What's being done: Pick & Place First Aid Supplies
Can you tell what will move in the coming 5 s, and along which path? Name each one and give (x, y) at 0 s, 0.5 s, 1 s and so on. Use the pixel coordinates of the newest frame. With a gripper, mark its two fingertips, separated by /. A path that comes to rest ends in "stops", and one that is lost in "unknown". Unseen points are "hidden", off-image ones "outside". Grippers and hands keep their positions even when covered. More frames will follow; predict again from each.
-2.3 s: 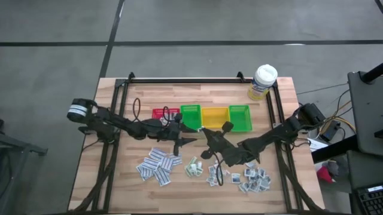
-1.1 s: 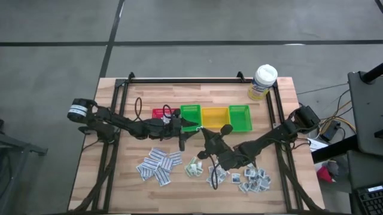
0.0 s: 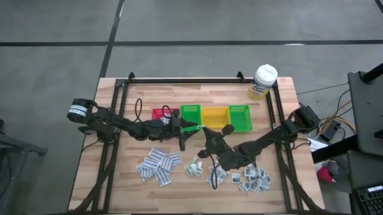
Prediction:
small blue-white packet: (200, 127) (200, 127) (202, 125) (200, 127) (199, 127) (198, 127) (197, 129) (197, 129) (196, 127) (176, 122) hidden
robot's left gripper: (197, 124)/(199, 130) (197, 123)/(199, 129) (198, 123)/(200, 129) (198, 122)/(200, 129) (197, 122)/(199, 128) (197, 121)/(199, 127) (199, 126)/(200, 129) (200, 130)/(200, 130) (198, 129)/(198, 129) (176, 115)/(176, 115) (168, 114)/(168, 114)
robot's right gripper: (203, 127)/(203, 127) (203, 127)/(204, 127) (205, 125)/(205, 125) (202, 127)/(202, 127) (202, 127)/(202, 127) (200, 129)/(200, 129) (200, 129)/(200, 129) (200, 129)/(201, 129) (200, 131)/(204, 127) (206, 127)/(211, 122) (217, 121)/(222, 115)

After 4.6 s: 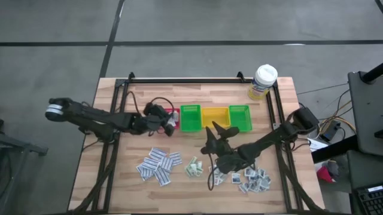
small blue-white packet: (171, 121) hidden hidden (163, 118) stops
robot's left gripper: (172, 113)/(172, 113) (168, 114)/(168, 114) (166, 115)/(166, 115) (161, 117)/(161, 117) (160, 120)/(161, 120) (160, 117)/(164, 119) (157, 111)/(161, 114) (164, 118)/(166, 123) (163, 122)/(165, 127) stops
robot's right gripper: (207, 126)/(213, 121) (217, 122)/(223, 116) (227, 139)/(228, 131) (229, 140)/(230, 133) (229, 141)/(230, 133) (229, 141)/(230, 133) (229, 140)/(230, 133) (232, 147)/(232, 140) (246, 159)/(246, 154) (252, 159)/(254, 155) (252, 162)/(256, 158)

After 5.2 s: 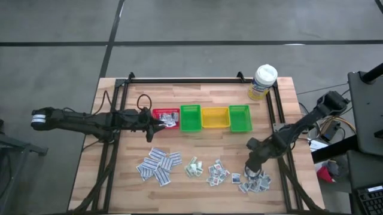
small blue-white packet: hidden hidden hidden hidden hidden (245, 151) (234, 150) (221, 137) (210, 128) (200, 126) (198, 128)
robot's left gripper: (163, 122)/(165, 127) (163, 122)/(165, 127) (164, 122)/(165, 128) (164, 124)/(165, 129) (164, 124)/(165, 129) (164, 124)/(165, 129) (167, 126)/(167, 131) (173, 129)/(173, 135) (182, 127)/(182, 133) (191, 125)/(192, 132) (195, 123)/(196, 130)
robot's right gripper: (252, 163)/(256, 158) (252, 161)/(256, 157) (252, 162)/(255, 157) (253, 159)/(255, 156) (254, 156)/(255, 155) (252, 150)/(252, 150) (236, 148)/(236, 148) (222, 133)/(222, 133) (212, 124)/(212, 123) (205, 124)/(205, 124) (203, 126)/(203, 126)

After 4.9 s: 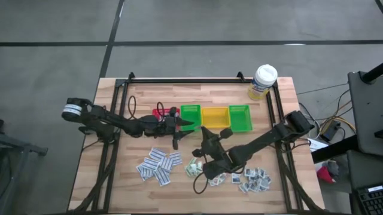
small blue-white packet: (198, 128) (198, 128) (197, 125) (196, 121) hidden hidden hidden hidden (167, 121) stops
robot's left gripper: (194, 124)/(195, 130) (197, 122)/(198, 129) (198, 126)/(198, 126) (193, 121)/(193, 121) (173, 114)/(173, 114) (165, 119)/(165, 119) (164, 117)/(164, 117) (163, 116)/(165, 117) (161, 113)/(165, 116) (160, 111)/(164, 115) (171, 116)/(173, 123)
robot's right gripper: (203, 126)/(203, 126) (203, 126)/(203, 126) (201, 127)/(201, 127) (201, 127)/(204, 125) (213, 126)/(217, 122) (227, 129)/(230, 125) (236, 132)/(239, 128) (241, 133)/(244, 129) (242, 134)/(244, 131) (242, 135)/(244, 131) (256, 150)/(257, 147)

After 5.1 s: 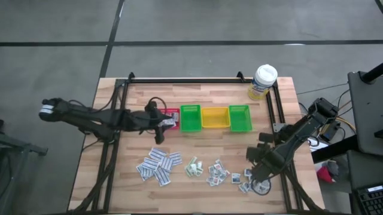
square blue-white packet: (236, 178) (236, 178) hidden hidden hidden hidden hidden (224, 149) (216, 136) (213, 126) (210, 124)
robot's left gripper: (172, 117)/(174, 124) (168, 121)/(169, 128) (166, 121)/(168, 128) (166, 121)/(168, 128) (167, 122)/(168, 129) (167, 124)/(168, 131) (167, 124)/(168, 131) (174, 130)/(174, 137) (183, 130)/(183, 137) (192, 129)/(193, 136) (201, 122)/(203, 130)
robot's right gripper: (257, 154)/(258, 150) (245, 171)/(245, 165) (241, 173)/(241, 167) (237, 176)/(237, 169) (238, 175)/(238, 169) (238, 171)/(238, 170) (242, 166)/(242, 166) (230, 151)/(230, 151) (219, 132)/(219, 132) (216, 123)/(216, 123) (214, 122)/(214, 122)

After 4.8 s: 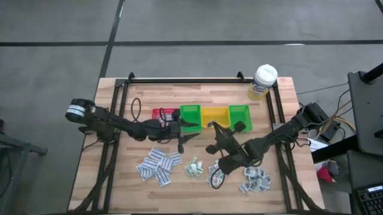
square blue-white packet: (211, 124) (210, 124) (209, 124) (208, 124) (199, 122) (184, 119) (173, 117) hidden hidden hidden (169, 120)
robot's left gripper: (199, 125)/(200, 133) (203, 119)/(205, 127) (205, 120)/(206, 127) (205, 120)/(207, 127) (206, 123)/(206, 123) (192, 115)/(192, 115) (169, 112)/(169, 112) (166, 117)/(166, 117) (162, 118)/(162, 118) (164, 117)/(164, 117) (163, 117)/(166, 118)
robot's right gripper: (214, 122)/(214, 122) (214, 122)/(214, 122) (213, 121)/(213, 121) (211, 122)/(211, 122) (209, 124)/(209, 124) (212, 128)/(214, 125) (217, 136)/(218, 132) (226, 136)/(228, 131) (228, 138)/(230, 134) stops

